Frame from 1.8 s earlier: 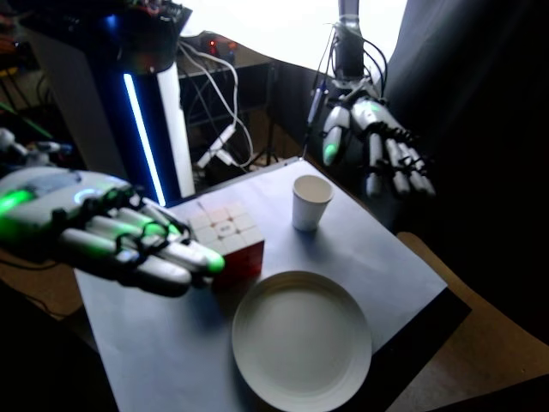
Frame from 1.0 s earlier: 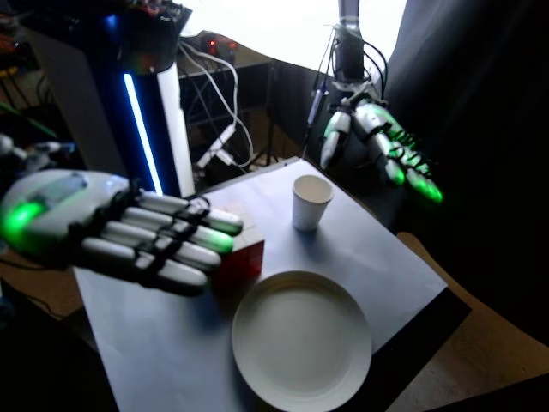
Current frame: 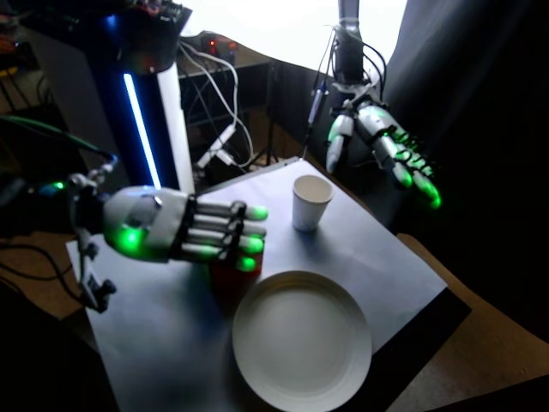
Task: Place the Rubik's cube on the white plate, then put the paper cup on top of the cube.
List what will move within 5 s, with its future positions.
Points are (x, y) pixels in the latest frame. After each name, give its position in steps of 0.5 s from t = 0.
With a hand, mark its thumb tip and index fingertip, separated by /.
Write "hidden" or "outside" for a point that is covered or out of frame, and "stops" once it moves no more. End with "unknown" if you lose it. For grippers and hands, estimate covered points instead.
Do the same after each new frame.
Rubik's cube: (226, 245) (226, 244) (229, 245) (249, 255) (270, 271) (292, 307) (297, 320) (299, 328) stops
left robot hand: (201, 221)/(267, 213) (205, 220)/(267, 223) (211, 219)/(272, 231) (228, 223)/(296, 230) (248, 234)/(321, 243) (270, 269)/(347, 298) (265, 272)/(354, 305) (261, 268)/(357, 298) (211, 244)/(298, 264) (169, 234)/(239, 244) (148, 241)/(202, 253)
right robot hand: (330, 172)/(408, 186) (331, 173)/(407, 187) (332, 175)/(406, 189) (332, 178)/(404, 193) (333, 180)/(404, 195) (336, 178)/(412, 190) (337, 178)/(411, 190) (336, 180)/(408, 189) (336, 173)/(409, 181) (320, 163)/(393, 171) (293, 156)/(355, 169)

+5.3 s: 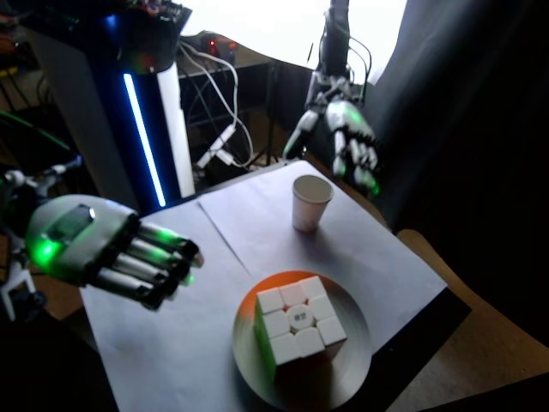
white paper cup: (311, 203) (311, 203) (311, 203) (311, 198) (319, 189) (339, 188) (342, 220) (335, 246) (331, 260) (328, 274) (330, 276)
right robot hand: (286, 158)/(339, 178) (289, 176)/(336, 202) (293, 190)/(333, 220) (293, 187)/(324, 208) (299, 180)/(329, 189) (316, 179)/(352, 183) (317, 205)/(358, 224) (305, 228)/(350, 258) (299, 242)/(354, 293) (292, 256)/(357, 328) (295, 240)/(373, 302)

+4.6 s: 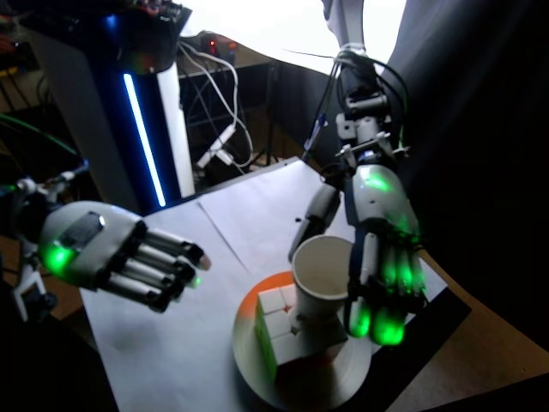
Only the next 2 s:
left robot hand: (154, 247)/(208, 267) (154, 248)/(210, 267) (152, 246)/(211, 266) (139, 232)/(207, 253) (129, 210)/(196, 223)
right robot hand: (291, 259)/(358, 335) (296, 235)/(377, 294) (298, 207)/(390, 246) (299, 165)/(387, 174) (319, 141)/(416, 133)

